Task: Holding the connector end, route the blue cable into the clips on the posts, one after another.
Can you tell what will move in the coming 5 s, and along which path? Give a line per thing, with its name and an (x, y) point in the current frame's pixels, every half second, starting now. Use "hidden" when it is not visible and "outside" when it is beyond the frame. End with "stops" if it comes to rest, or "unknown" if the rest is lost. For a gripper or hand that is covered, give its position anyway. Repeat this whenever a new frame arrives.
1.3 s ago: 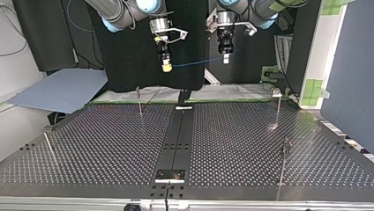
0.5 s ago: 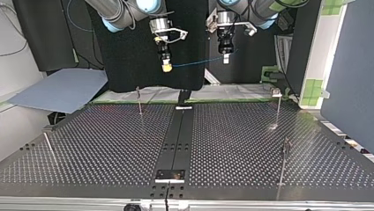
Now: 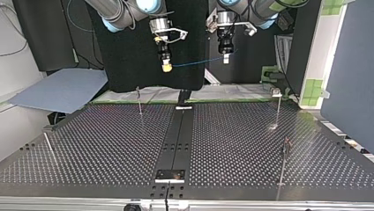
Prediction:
blue cable: (207, 61) (207, 60) (207, 59) (207, 58) (209, 57) (210, 59) (211, 62) (215, 68) (223, 78) (229, 86) (235, 94)
robot's left gripper: (225, 61) (225, 61) (225, 61) (225, 58) (225, 58) (225, 58) (225, 60) (234, 66) (246, 77) (256, 85) (264, 93)
robot's right gripper: (167, 67) (167, 67) (167, 67) (167, 67) (170, 62) (170, 59) (172, 68) (172, 81) (174, 87) (182, 93) (191, 101)

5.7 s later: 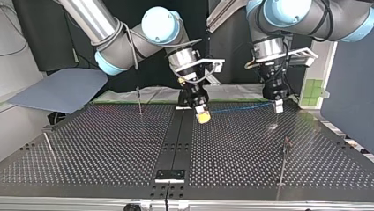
blue cable: (246, 107) (255, 117) (263, 126) (264, 129) (264, 132) (265, 135) (265, 136) (266, 138) (266, 141) (266, 145) (266, 145)
robot's left gripper: (278, 109) (292, 118) (308, 135) (309, 137) (305, 141) (307, 148) (308, 154) (307, 156) (311, 158) (305, 162) (303, 163)
robot's right gripper: (204, 115) (210, 126) (214, 129) (217, 134) (218, 133) (217, 134) (215, 139) (214, 140) (213, 144) (213, 146) (212, 150)

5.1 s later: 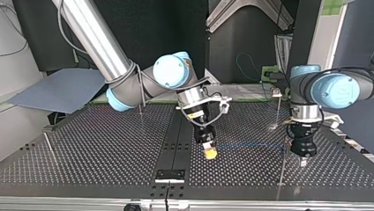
robot's left gripper: (302, 163) (308, 159) (300, 148) (297, 131) (300, 132) (289, 128) (290, 129) (290, 130) (286, 129) (267, 131) (259, 143)
robot's right gripper: (211, 150) (209, 151) (207, 152) (206, 152) (205, 152) (205, 152) (204, 152) (204, 152) (203, 152) (204, 153) (202, 155)

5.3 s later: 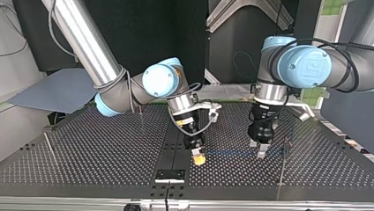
blue cable: (268, 153) (268, 153) (268, 153) (268, 153) (268, 153) (267, 151) (264, 147) (262, 142) (259, 138) (257, 137) (254, 135)
robot's left gripper: (256, 148) (258, 154) (256, 158) (259, 158) (262, 158) (260, 156) (245, 147) (233, 140) (223, 132) (216, 122) (204, 109)
robot's right gripper: (200, 155) (200, 156) (200, 156) (198, 156) (197, 156) (196, 155) (187, 145) (181, 134) (174, 127) (173, 116) (169, 106)

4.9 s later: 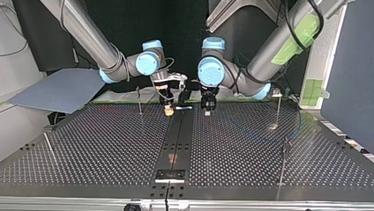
blue cable: (255, 136) (252, 133) (249, 132) (247, 130) (246, 128) (243, 126) (241, 125) (236, 123) (233, 121) (232, 115) (231, 118)
robot's left gripper: (206, 112) (200, 103) (194, 94) (189, 87) (184, 79) (179, 75) (174, 74) (165, 76) (159, 76) (157, 72) (153, 77)
robot's right gripper: (170, 109) (165, 99) (160, 90) (154, 83) (152, 79) (146, 73) (141, 72) (130, 73) (120, 76) (124, 76) (124, 76)

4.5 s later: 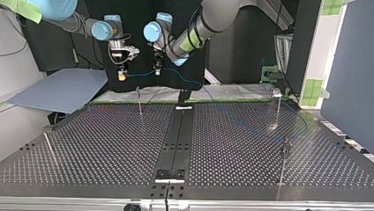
blue cable: (232, 115) (231, 118) (229, 118) (227, 117) (227, 116) (227, 116) (227, 116) (227, 116) (227, 117) (227, 118) (226, 120)
robot's left gripper: (157, 72) (153, 77) (152, 78) (152, 80) (147, 82) (146, 84) (144, 86) (147, 92) (146, 90) (146, 91) (148, 94)
robot's right gripper: (124, 76) (124, 76) (113, 77) (116, 79) (113, 83) (113, 82) (112, 84) (113, 88) (114, 88) stops

